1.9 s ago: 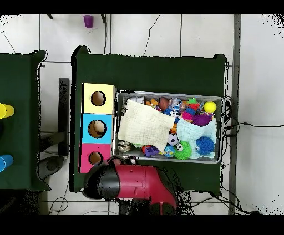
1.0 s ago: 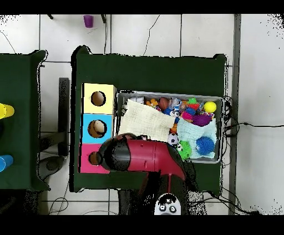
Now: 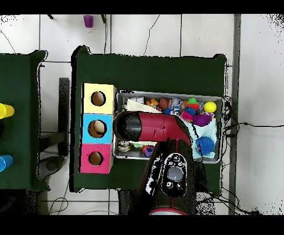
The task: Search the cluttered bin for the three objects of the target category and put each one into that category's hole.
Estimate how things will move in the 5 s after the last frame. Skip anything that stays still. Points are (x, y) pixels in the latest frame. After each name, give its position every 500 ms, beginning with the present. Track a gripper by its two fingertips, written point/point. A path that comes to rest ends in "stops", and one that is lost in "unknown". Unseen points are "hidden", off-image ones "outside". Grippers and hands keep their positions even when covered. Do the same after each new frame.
gripper: (144, 119)/(153, 118) (146, 116)/(154, 116) (145, 121)/(153, 120) (144, 120)/(152, 119) (144, 121)/(152, 119) (144, 120)/(152, 119) (144, 120)/(152, 119) (144, 121)/(152, 119) (145, 122)/(153, 121) (144, 125)/(153, 124) (144, 126)/(152, 125)

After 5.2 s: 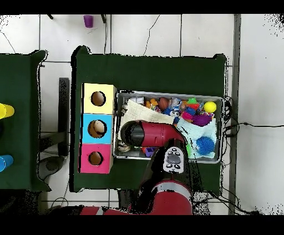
cream cloth: (144, 126) (143, 126) (143, 126) (143, 127) (143, 127) (143, 128) (142, 131) (142, 132) (141, 132) (143, 131) (154, 128)
gripper: (144, 126)/(152, 126) (146, 122)/(153, 122) (146, 121)/(154, 120) (150, 121)/(151, 121) (150, 121)/(151, 121) (148, 124)/(148, 124) (145, 129)/(146, 129) (145, 131)/(145, 131) (142, 131)/(142, 131) (147, 130)/(147, 130) (160, 125)/(160, 125)

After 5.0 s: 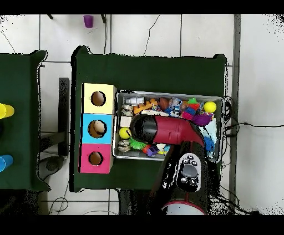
cream cloth: (154, 128) (165, 126) (166, 124) (166, 125) (168, 126) (174, 126) (176, 127) stops
gripper: (160, 125)/(160, 125) (174, 120)/(174, 120) (177, 118)/(177, 118) (178, 119)/(178, 119) (181, 120)/(181, 120) (186, 122)/(187, 122) (187, 123)/(188, 123) (185, 124)/(193, 123) (184, 124)/(193, 123) (184, 123)/(193, 122) (177, 122)/(186, 122)

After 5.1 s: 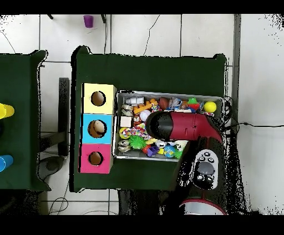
gripper: (175, 122)/(184, 121) (167, 124)/(176, 123) (155, 123)/(163, 123) (142, 123)/(150, 122) (137, 124)/(145, 123) (137, 127)/(145, 126) (137, 127)/(145, 127) (138, 127)/(146, 126) (140, 122)/(148, 122) (140, 117)/(148, 117) (138, 114)/(146, 115)

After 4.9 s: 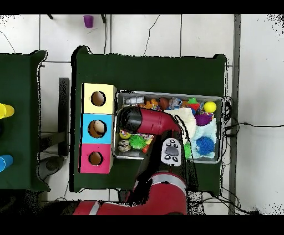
small brown plush animal: hidden hidden hidden hidden hidden (136, 113) (131, 114) (128, 118) (123, 128) (118, 139) (114, 148)
gripper: (138, 115)/(146, 115) (137, 112)/(145, 113) (136, 111)/(144, 112) (138, 110)/(138, 110) (138, 111)/(138, 111) (132, 111)/(132, 111) (129, 111)/(129, 111) (128, 115)/(128, 115) (122, 128)/(122, 128) (120, 139)/(120, 139) (117, 148)/(117, 148)

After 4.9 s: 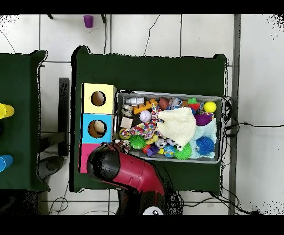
small brown plush animal: (115, 146) (107, 157) (101, 160) (107, 160) (104, 162) (98, 162) (96, 160) stops
gripper: (118, 146)/(118, 146) (107, 156)/(107, 156) (101, 159)/(101, 159) (107, 158)/(107, 158) (104, 160)/(104, 160) (98, 162)/(98, 162) (93, 163)/(93, 163) (92, 161)/(92, 161) (93, 160)/(93, 160) (94, 160)/(94, 160) (100, 158)/(101, 158)

